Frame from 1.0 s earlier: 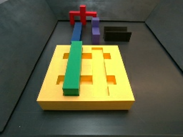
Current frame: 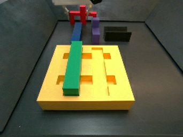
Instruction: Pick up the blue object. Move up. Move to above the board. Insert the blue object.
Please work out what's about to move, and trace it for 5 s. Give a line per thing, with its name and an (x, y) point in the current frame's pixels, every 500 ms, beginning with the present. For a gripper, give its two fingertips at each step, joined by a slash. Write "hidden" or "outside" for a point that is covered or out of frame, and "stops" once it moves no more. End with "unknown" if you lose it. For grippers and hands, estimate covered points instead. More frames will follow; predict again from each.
long blue block: (77, 34) (77, 34) (76, 34) (76, 34) (75, 34) (74, 34) (73, 28) (70, 10) (68, 0) hidden hidden
robot gripper: (69, 20)/(87, 20) (68, 27)/(86, 27) (70, 30)/(84, 30) (72, 31)/(81, 31) (72, 31)/(80, 31) (72, 31)/(80, 31) (72, 31)/(80, 31) outside outside outside outside

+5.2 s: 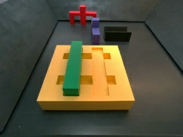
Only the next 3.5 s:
long blue block: hidden (79, 1) (83, 20) (92, 42) (94, 53) (97, 62) (100, 65) (100, 66)
robot gripper: outside outside (79, 11)/(97, 11) (85, 29)/(102, 29) (87, 42)/(103, 43) (89, 52)/(105, 52) (91, 55)/(106, 54) (92, 56)/(107, 56)

